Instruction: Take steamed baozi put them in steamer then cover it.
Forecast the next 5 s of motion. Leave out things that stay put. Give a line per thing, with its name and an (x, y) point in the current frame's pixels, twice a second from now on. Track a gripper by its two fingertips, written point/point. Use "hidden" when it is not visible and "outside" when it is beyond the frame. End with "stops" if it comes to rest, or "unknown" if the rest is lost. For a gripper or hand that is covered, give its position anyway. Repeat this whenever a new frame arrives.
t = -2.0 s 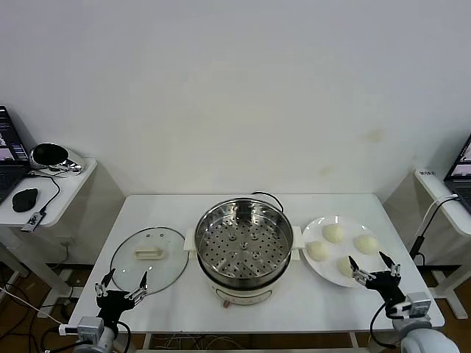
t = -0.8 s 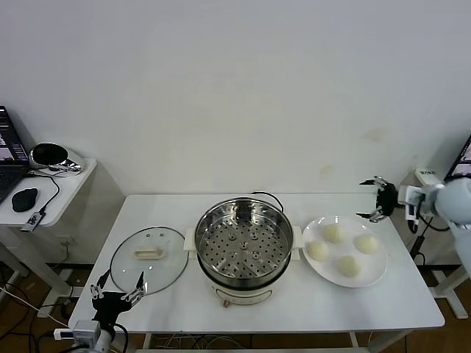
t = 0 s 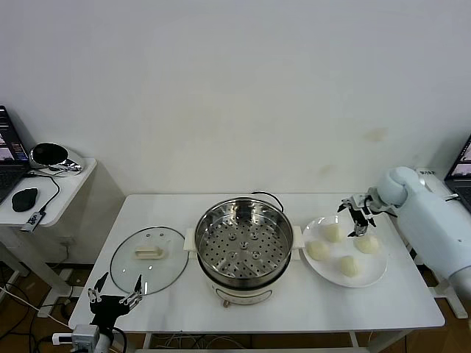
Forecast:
white steamed baozi: (333, 233) (333, 233) (333, 233) (333, 232) (333, 231) (331, 209) (297, 175) (251, 183) (242, 203) (239, 215) (236, 222)
robot's right gripper: (340, 215)/(349, 238) (332, 215)/(340, 238) (332, 220)/(340, 242) (334, 224)/(341, 243) (336, 225)/(340, 238) (332, 194)/(336, 207) (284, 164)/(293, 177) (239, 184)/(254, 192) (235, 205)/(251, 208) (234, 217)/(250, 220) (231, 221)/(247, 224)

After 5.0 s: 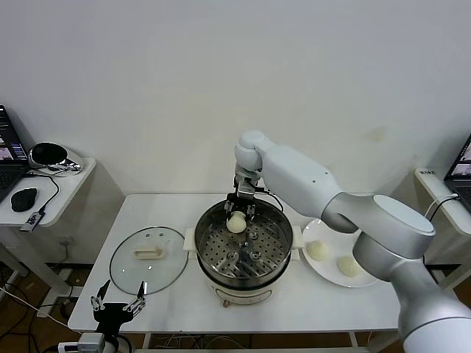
white steamed baozi: (318, 250) (318, 250) (318, 250) (318, 250) (318, 250) (318, 250) (318, 250) (318, 250) (319, 246) (325, 215) (286, 200)
robot's left gripper: (111, 280)/(144, 282) (113, 281)/(146, 283) (117, 280)/(149, 282) (121, 281)/(153, 284) (119, 285)/(152, 287) (119, 287)/(151, 290) (119, 288)/(151, 291) (120, 288)/(152, 291) (122, 287)/(153, 290) (117, 278)/(150, 281) (108, 269)/(142, 271)
robot's right gripper: (231, 221)/(247, 224) (228, 213)/(254, 221) (260, 186)/(283, 204) (320, 193)/(331, 218) (325, 217)/(333, 241) (321, 232)/(326, 256) (320, 237)/(325, 261) (320, 242)/(324, 261) (324, 238)/(327, 253) (325, 205)/(329, 221) (282, 196)/(286, 213)

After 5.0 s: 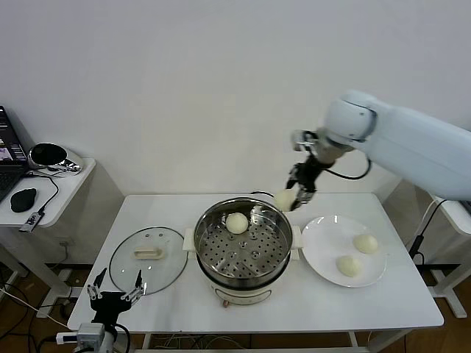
white steamed baozi: (286, 200) (234, 224) (217, 241) stops
robot's left gripper: (108, 269)/(142, 271) (103, 259)/(138, 259) (102, 257)/(138, 257) (104, 257)/(140, 257) (109, 258)/(144, 258) (114, 264)/(148, 265) (117, 271)/(151, 273) (118, 274)/(151, 276) (119, 278)/(152, 279) stops
robot's right gripper: (282, 196)/(286, 213) (236, 220)/(239, 236) (221, 235)/(224, 251) (219, 233)/(221, 251) (231, 217)/(236, 242) (300, 203)/(310, 229) (350, 236)/(362, 262) (358, 249)/(368, 275) (350, 254)/(359, 279) (349, 253)/(357, 278) (350, 257)/(356, 276)

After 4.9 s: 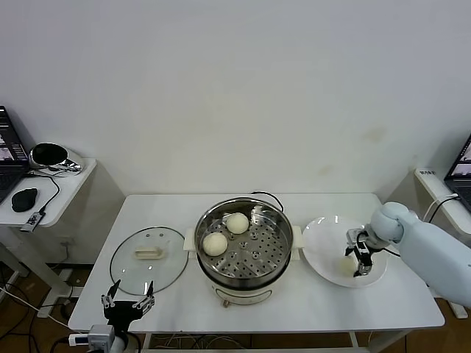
white steamed baozi: (349, 266) (351, 255) (321, 209) (270, 194) (247, 214) (241, 235) (238, 255) (239, 260) (240, 265) (241, 268) (241, 268)
robot's left gripper: (121, 280)/(153, 281) (124, 278)/(156, 280) (121, 275)/(154, 276) (113, 273)/(147, 272) (110, 272)/(144, 270) (110, 273)/(144, 271) (111, 274)/(145, 272) (112, 274)/(146, 272) (113, 274)/(146, 272) (119, 272)/(152, 272) (124, 274)/(157, 274)
robot's right gripper: (349, 257)/(356, 277) (351, 245)/(356, 263) (318, 194)/(324, 211) (257, 189)/(271, 204) (239, 216)/(259, 223) (232, 237)/(253, 238) (229, 257)/(250, 259) (230, 268)/(251, 270) (225, 265)/(256, 270) (241, 223)/(266, 242) (311, 193)/(321, 220)

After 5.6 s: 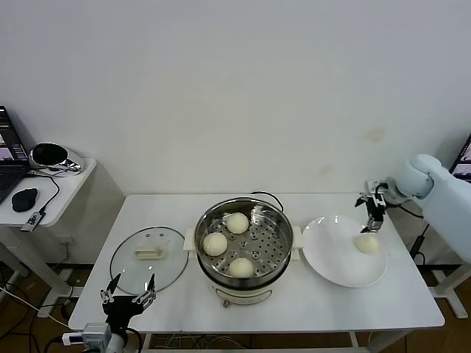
white steamed baozi: (366, 243) (366, 243) (366, 243) (366, 243) (360, 238) (342, 223) (325, 208) (300, 211) (271, 225) (261, 235) (265, 239)
robot's left gripper: (121, 274)/(154, 274) (120, 278)/(153, 278) (121, 282)/(153, 282) (121, 284)/(153, 284) (121, 284)/(153, 284) (124, 281)/(156, 282) (122, 272)/(154, 273) (116, 265)/(149, 265) (114, 263)/(148, 264) (117, 264)/(150, 264) (118, 264)/(151, 265)
robot's right gripper: (358, 207)/(363, 232) (364, 219)/(368, 242) (366, 231)/(372, 253) (366, 233)/(373, 255) (366, 236)/(372, 255) (367, 229)/(372, 244) (345, 200)/(349, 217) (290, 200)/(294, 217) (262, 218)/(265, 236) (263, 230)/(265, 247) (267, 231)/(269, 251)

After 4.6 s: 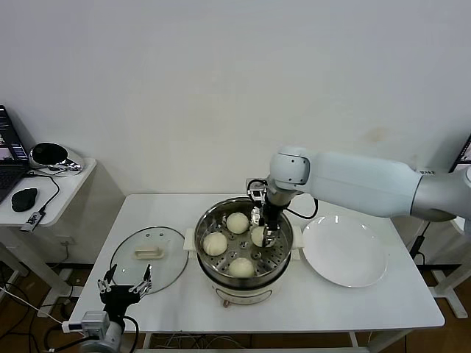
robot's left gripper: (117, 264)/(150, 265) (118, 265)/(150, 265) (121, 264)/(153, 264) (131, 267)/(163, 266) (133, 256)/(165, 258) (125, 244)/(152, 257) (137, 246)/(146, 261) (136, 241)/(141, 257) (141, 238)/(144, 255) (141, 234)/(145, 251) (141, 226)/(146, 243)
robot's right gripper: (264, 230)/(266, 247) (267, 228)/(270, 251) (277, 201)/(275, 227) (314, 165)/(297, 187) (365, 198)/(339, 202) (391, 239)/(366, 233) (389, 251)/(363, 243) (390, 252)/(363, 244) stops

